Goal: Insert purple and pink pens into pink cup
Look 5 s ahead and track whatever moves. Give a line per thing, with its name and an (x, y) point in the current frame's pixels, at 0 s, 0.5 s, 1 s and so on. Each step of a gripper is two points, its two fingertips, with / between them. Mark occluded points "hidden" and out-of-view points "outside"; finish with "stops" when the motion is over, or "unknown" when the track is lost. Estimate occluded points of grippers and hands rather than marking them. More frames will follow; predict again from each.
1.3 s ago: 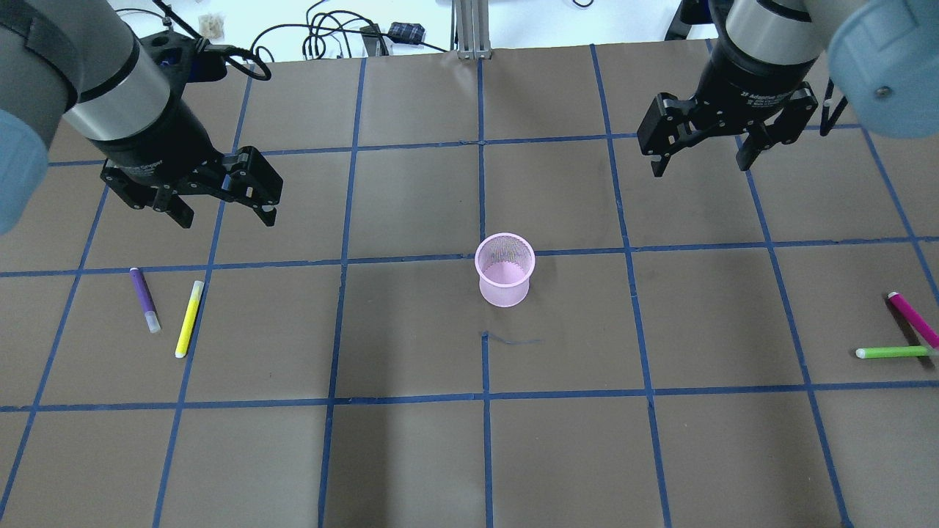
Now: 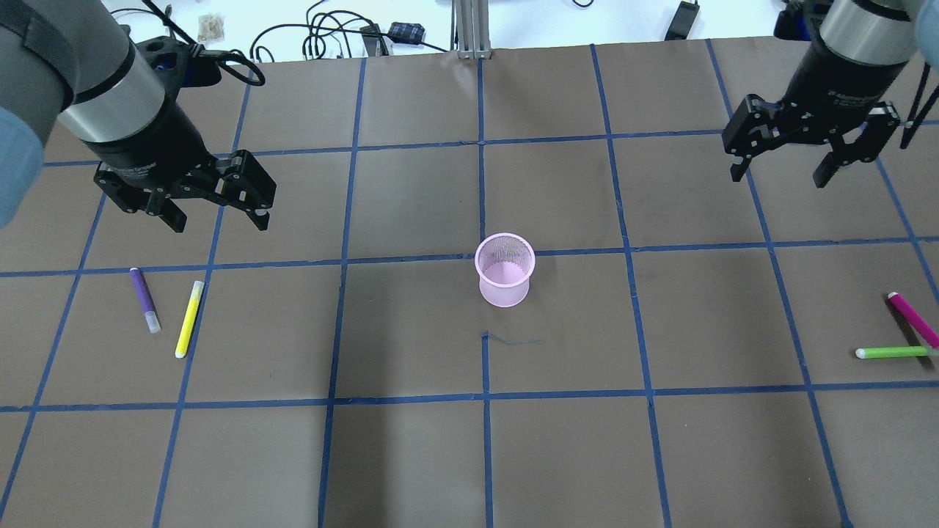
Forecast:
purple pen: (145, 299) (145, 299) (145, 299) (145, 299) (145, 299) (145, 299) (145, 299) (145, 299) (142, 299) (131, 283) (124, 247)
pink pen: (916, 321) (916, 321) (916, 321) (916, 321) (916, 321) (921, 316) (862, 244) (685, 180) (550, 181) (512, 213) (511, 235)
robot's left gripper: (189, 227)/(264, 224) (178, 222)/(253, 218) (96, 217)/(168, 203) (59, 221)/(122, 203) (64, 255)/(120, 234) (80, 271)/(130, 248) (98, 283)/(143, 258) (113, 288)/(150, 266) (130, 283)/(141, 276) (118, 263)/(127, 259) (109, 220)/(118, 215)
robot's right gripper: (736, 176)/(813, 181) (849, 204)/(915, 201) (916, 256)/outside (890, 304)/(933, 288) (890, 312)/(919, 302) (903, 303)/(911, 300) (855, 224)/(864, 221) (679, 147)/(689, 144) (523, 138)/(534, 136) (500, 178)/(511, 176) (499, 196)/(509, 194)

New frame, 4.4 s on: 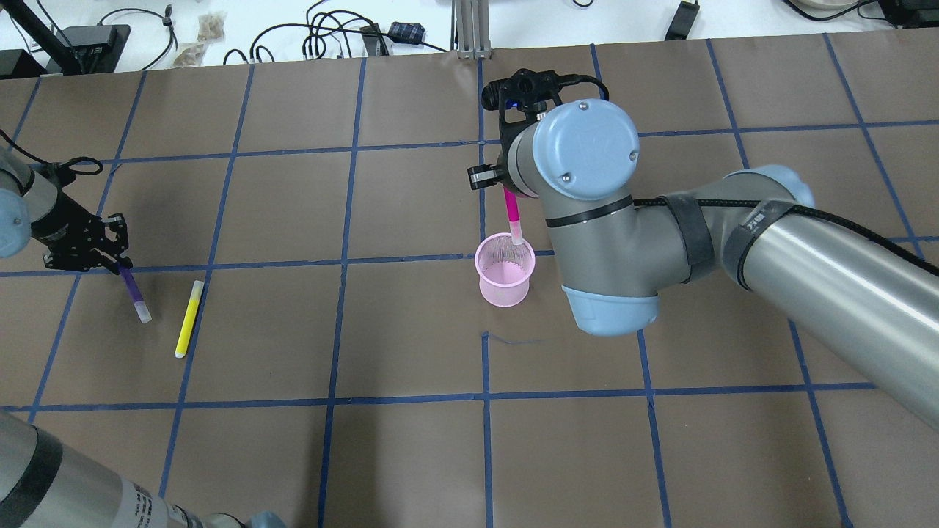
purple pen: (134, 290) (121, 255) (149, 214) (233, 189) (353, 199) (425, 217) hidden hidden (487, 244) (493, 255) (496, 263)
pink pen: (512, 208) (512, 230) (505, 251) (502, 260) (502, 260) (502, 260) (502, 260) hidden hidden hidden (505, 258)
robot's left gripper: (122, 271)/(131, 266) (107, 228)/(117, 224) (119, 186)/(130, 181) (206, 152)/(216, 147) (329, 173)/(338, 166) (407, 200)/(415, 191) (427, 207)/(434, 198) (444, 210)/(451, 201) (462, 221)/(469, 211) (467, 239)/(495, 207) (411, 203)/(467, 177)
robot's right gripper: (500, 172)/(511, 170) (500, 193)/(510, 191) (496, 198)/(510, 197) (530, 153)/(584, 142) (630, 110)/(693, 90) (657, 132)/(722, 116) (652, 145)/(721, 134) (649, 155)/(717, 142) (650, 155)/(718, 143) (655, 157)/(723, 143) (657, 155)/(725, 142)

